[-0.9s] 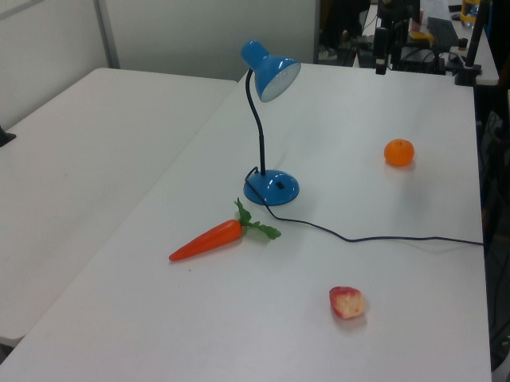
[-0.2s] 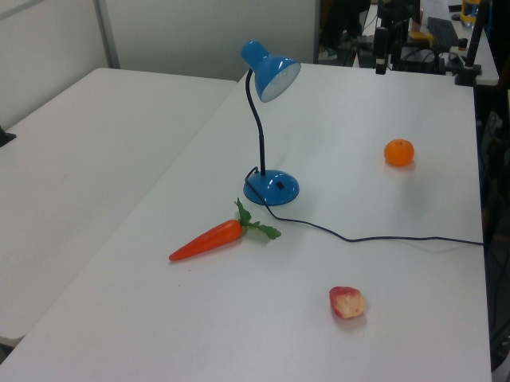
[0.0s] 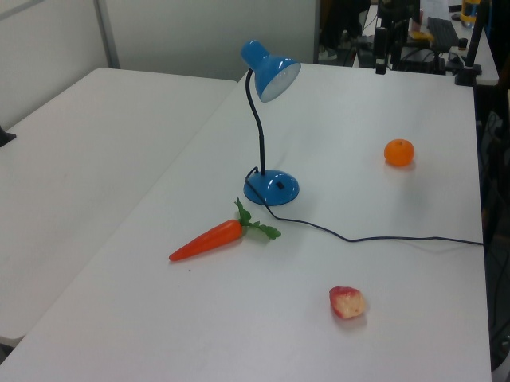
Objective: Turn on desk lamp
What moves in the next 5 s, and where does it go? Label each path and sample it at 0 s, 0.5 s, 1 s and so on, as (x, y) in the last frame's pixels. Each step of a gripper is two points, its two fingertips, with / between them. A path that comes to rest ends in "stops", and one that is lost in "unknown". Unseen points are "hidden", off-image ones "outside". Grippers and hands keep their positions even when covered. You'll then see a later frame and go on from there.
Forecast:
gripper: (395, 64)/(381, 74) (395, 65)/(381, 74) (392, 75)/(389, 77) (391, 75)/(390, 76) (387, 78)/(386, 78) (369, 85)/(369, 85) (353, 108)/(353, 108) (341, 124)/(340, 124) (319, 142)/(318, 143) (307, 158)/(306, 158) (302, 164)/(302, 164)

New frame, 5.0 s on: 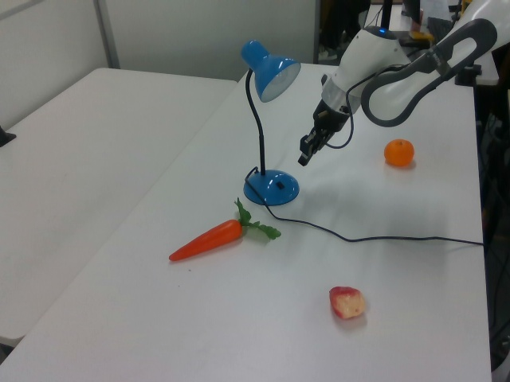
gripper: (302, 164)/(302, 164) (298, 173)/(298, 173) (289, 177)/(289, 177) (283, 176)/(283, 176) (282, 182)/(281, 182) (277, 182)/(277, 182) (275, 182)/(274, 182) (273, 181)/(273, 181) (281, 176)/(280, 176) (310, 155)/(310, 155) (348, 123)/(346, 124)

